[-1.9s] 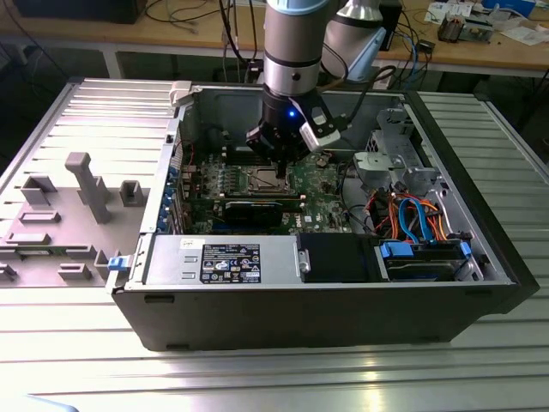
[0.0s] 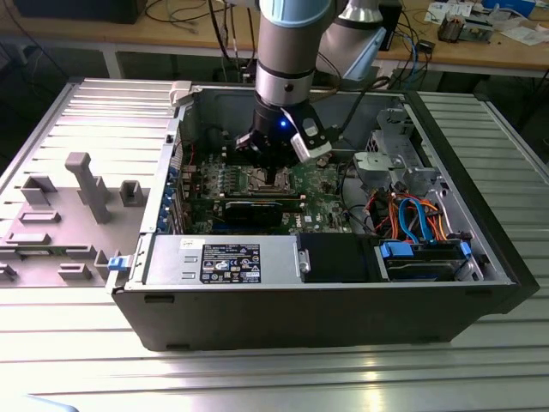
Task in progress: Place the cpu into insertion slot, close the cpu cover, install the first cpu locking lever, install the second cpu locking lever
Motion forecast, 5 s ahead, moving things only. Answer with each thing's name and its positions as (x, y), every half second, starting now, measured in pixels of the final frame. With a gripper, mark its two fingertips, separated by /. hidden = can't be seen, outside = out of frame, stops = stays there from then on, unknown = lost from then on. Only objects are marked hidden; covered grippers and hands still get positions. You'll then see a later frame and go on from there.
gripper: (271, 180)/(270, 180) (264, 183)/(264, 183) (260, 186)/(260, 186) (260, 186)/(260, 186) (258, 186)/(257, 186) (255, 187)/(254, 187) stops

